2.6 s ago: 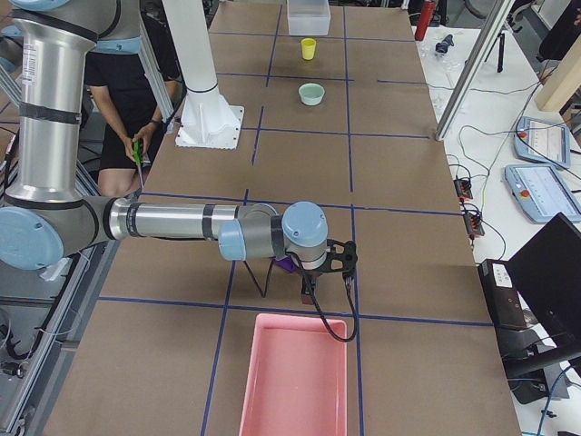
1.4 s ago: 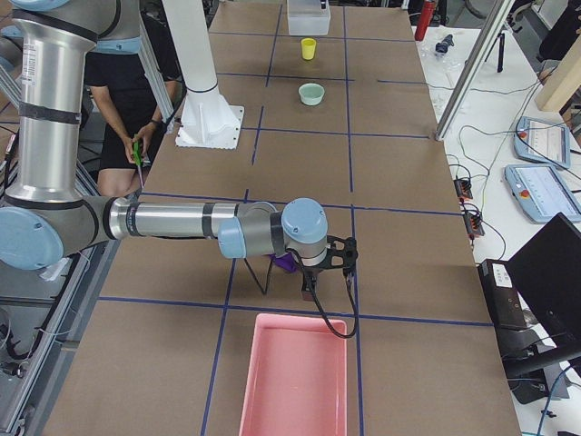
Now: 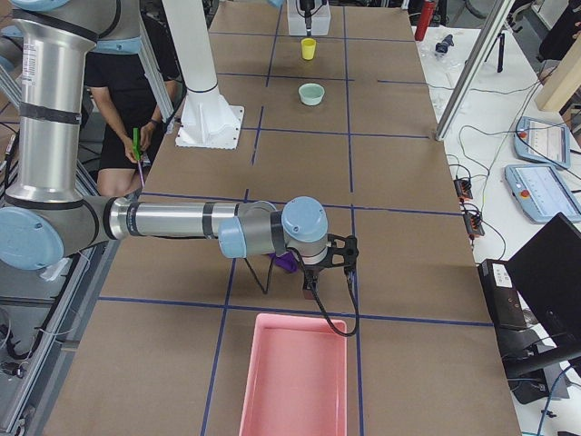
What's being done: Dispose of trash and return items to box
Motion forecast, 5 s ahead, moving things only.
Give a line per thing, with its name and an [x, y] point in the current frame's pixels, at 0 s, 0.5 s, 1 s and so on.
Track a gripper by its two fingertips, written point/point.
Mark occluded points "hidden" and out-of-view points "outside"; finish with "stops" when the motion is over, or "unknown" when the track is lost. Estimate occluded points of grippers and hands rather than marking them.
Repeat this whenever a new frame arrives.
yellow cup: [309, 49] [309, 49] [309, 49] [309, 49] [309, 48] [311, 42] [313, 36] [318, 27] [337, 8] hidden hidden
robot's left gripper: [307, 34]/[308, 40] [308, 38]/[308, 44] [307, 40]/[307, 46] [307, 44]/[307, 49] [308, 48]/[308, 48] [309, 43]/[309, 44] [311, 36]/[311, 36] [317, 27]/[317, 27] outside outside outside
robot's right gripper: [316, 259]/[313, 291] [317, 259]/[314, 291] [318, 258]/[315, 290] [318, 259]/[315, 291] [318, 259]/[315, 291] [320, 251]/[318, 283] [317, 236]/[315, 266] [314, 234]/[308, 262] [307, 230]/[299, 254] [297, 234]/[289, 257] [291, 241]/[283, 264]

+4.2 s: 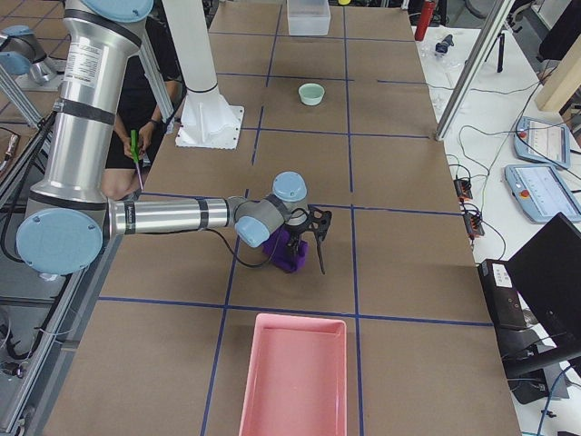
yellow cup: [344, 0] hidden hidden hidden hidden hidden hidden hidden [308, 10] [307, 14] [305, 19]
purple cloth: [285, 252] [285, 252] [285, 252] [284, 252] [284, 250] [283, 242] [296, 242] [308, 242] [315, 244] [314, 250] [313, 256]
robot's left gripper: outside outside outside outside outside outside outside [311, 3]/[311, 4] [307, 13]/[307, 13] [305, 18]/[305, 18] [313, 12]/[308, 17]
robot's right gripper: [304, 230]/[295, 253] [294, 237]/[286, 260] [290, 244]/[282, 265] [287, 252]/[283, 261] [286, 250]/[285, 251] [288, 230]/[288, 232] [301, 226]/[301, 227] [320, 223]/[320, 225] [318, 229]/[318, 230] [318, 236]/[318, 237] [318, 242]/[318, 244]

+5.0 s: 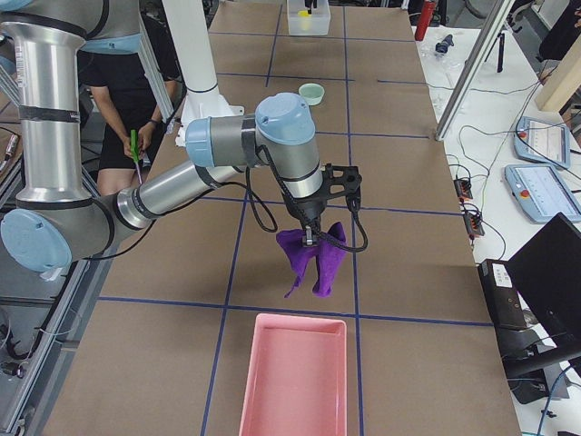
pale green bowl: [311, 94] [311, 94] [311, 94] [311, 94] [311, 94] [311, 94] [311, 94] [311, 94] [308, 95] [312, 86] [321, 69]
purple cloth: [313, 256] [308, 285] [302, 315] [300, 352] [299, 390] stops
robot's left gripper: [313, 12]/[308, 17] outside/[320, 7] [329, 7]/[326, 14] [323, 34]/[321, 38] [317, 49]/[317, 52] [310, 68]/[311, 73] [310, 83]/[311, 89] [309, 86]/[310, 92] [306, 94]/[306, 95] [304, 88]/[304, 88] [317, 69]/[317, 70]
robot's right gripper: [318, 242]/[318, 244] [316, 258]/[316, 260] [308, 299]/[308, 301] [308, 356]/[308, 358] [301, 347]/[300, 377] [321, 293]/[317, 330] [328, 263]/[325, 296] [328, 255]/[326, 287] [328, 258]/[326, 289] [329, 258]/[327, 290] [326, 268]/[326, 300]

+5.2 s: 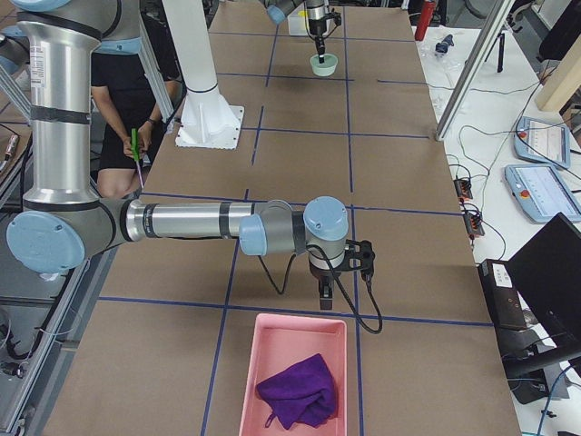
pale green bowl: [324, 64] [331, 42] [338, 19] [338, 4] hidden hidden hidden hidden [312, 12] stops
robot's left gripper: [321, 64]/[321, 65] [330, 47]/[330, 47] [338, 18]/[338, 19] outside outside outside outside outside outside outside outside
robot's right gripper: [327, 271]/[327, 303] [338, 266]/[339, 297] [342, 260]/[343, 292] stops

